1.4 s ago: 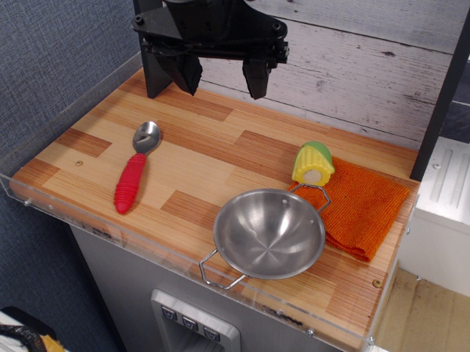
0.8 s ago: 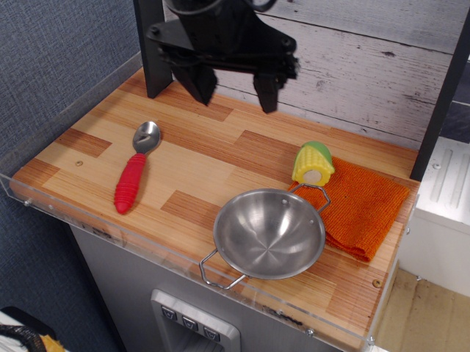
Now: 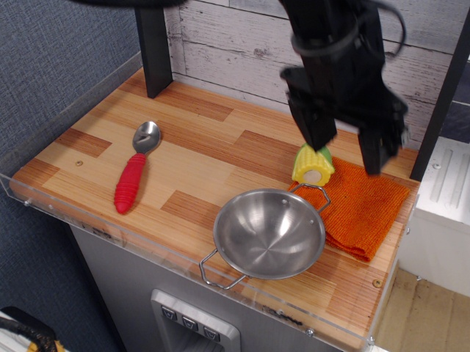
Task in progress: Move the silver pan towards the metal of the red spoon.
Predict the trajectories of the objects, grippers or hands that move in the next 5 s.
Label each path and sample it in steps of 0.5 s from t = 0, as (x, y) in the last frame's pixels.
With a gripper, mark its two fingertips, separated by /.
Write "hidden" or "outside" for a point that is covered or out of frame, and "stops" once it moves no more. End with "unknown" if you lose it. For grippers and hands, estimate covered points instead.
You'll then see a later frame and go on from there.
silver pan: (269, 234) (269, 234) (269, 234) (271, 234) (282, 236) (286, 239) (285, 239) (326, 223) (307, 192) (267, 158) (226, 125)
black robot gripper: (319, 149)/(373, 174) (304, 199)/(356, 228) (296, 236)/(346, 267) (300, 259)/(349, 289) (297, 279)/(342, 308) (307, 284)/(328, 298) (310, 280)/(326, 290) (327, 219)/(341, 227) (299, 173)/(312, 179) (257, 138)/(270, 144) (216, 103)/(228, 109)

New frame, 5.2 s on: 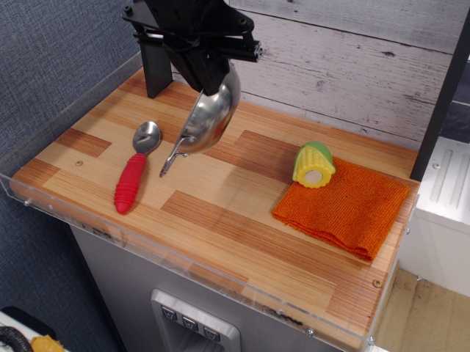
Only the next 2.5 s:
silver pan: (210, 111) (205, 120) (199, 129) (189, 130) (199, 133) (201, 135)
black robot gripper: (199, 89)/(211, 95) (201, 100)/(213, 105) (204, 110)/(215, 115) (204, 125)/(216, 128) (204, 132)/(222, 133) (198, 133)/(240, 139)

